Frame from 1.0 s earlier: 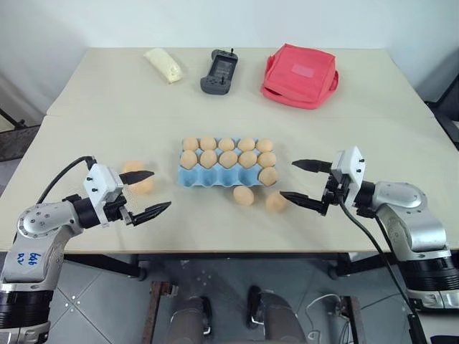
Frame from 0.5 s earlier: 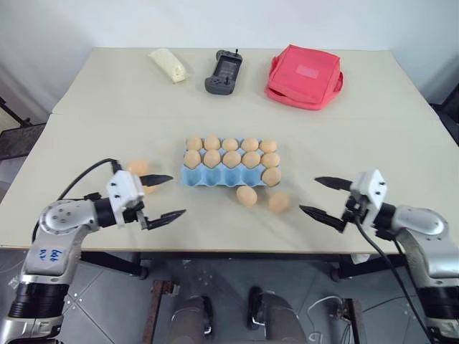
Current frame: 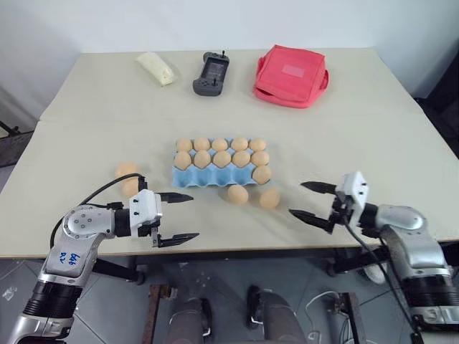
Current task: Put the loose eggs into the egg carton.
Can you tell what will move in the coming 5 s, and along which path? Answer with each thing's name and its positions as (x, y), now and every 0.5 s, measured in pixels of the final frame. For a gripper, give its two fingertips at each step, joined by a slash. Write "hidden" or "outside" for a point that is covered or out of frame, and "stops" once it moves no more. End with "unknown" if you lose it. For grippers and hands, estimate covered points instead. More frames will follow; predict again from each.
brown egg: (270, 199) (267, 196) (259, 187) (241, 173) (241, 173) (238, 173) (240, 173) (237, 171) hidden hidden (231, 171)
brown egg: (237, 194) (237, 194) (236, 194) (236, 194) (236, 193) (232, 192) (234, 193) (231, 189) (223, 174) (217, 173) (211, 173)
brown egg: (126, 171) (125, 172) (123, 173) (123, 173) (125, 172) (123, 171) (124, 171) (121, 172) (119, 172) (117, 173) (115, 174)
left gripper: (194, 199)/(200, 234) (182, 196)/(191, 229) (171, 197)/(183, 229) (166, 191)/(180, 221) (183, 178)/(197, 209) (178, 179)/(189, 209) (164, 187)/(177, 218) (160, 186)/(174, 216) (155, 188)/(171, 216) (119, 197)/(141, 219) (83, 207)/(111, 222)
right gripper: (301, 184)/(288, 210) (271, 186)/(258, 210) (260, 176)/(246, 197) (242, 152)/(229, 178) (306, 178)/(294, 204) (289, 187)/(281, 216) (248, 191)/(238, 214) (231, 180)/(218, 197) (228, 166)/(215, 183) (243, 169)/(235, 193) (259, 171)/(254, 202)

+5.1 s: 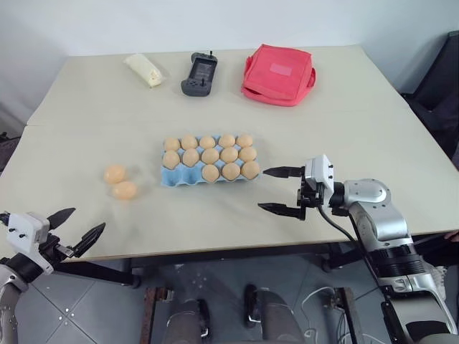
brown egg: (125, 190) (129, 188) (138, 191) (193, 160) (201, 167) (197, 172) stops
brown egg: (115, 174) (120, 172) (121, 172) (126, 170) (123, 171) (123, 171) (122, 170) (124, 170) (125, 170) (153, 164) (173, 168)
left gripper: (76, 209)/(105, 223) (110, 183)/(138, 198) (142, 177)/(158, 186) (203, 148)/(214, 163) (205, 149)/(220, 165) (164, 160)/(187, 179) (118, 181)/(142, 197) (122, 171)/(144, 182) (126, 161)/(145, 166) (160, 152)/(173, 160) (163, 150)/(180, 165)
right gripper: (263, 172)/(257, 204) (260, 175)/(257, 209) (257, 181)/(251, 215) (268, 189)/(260, 221) (281, 186)/(269, 216) (275, 182)/(264, 214) (265, 179)/(256, 213) (262, 181)/(254, 216) (259, 183)/(251, 219) (259, 181)/(251, 216) (263, 178)/(252, 213)

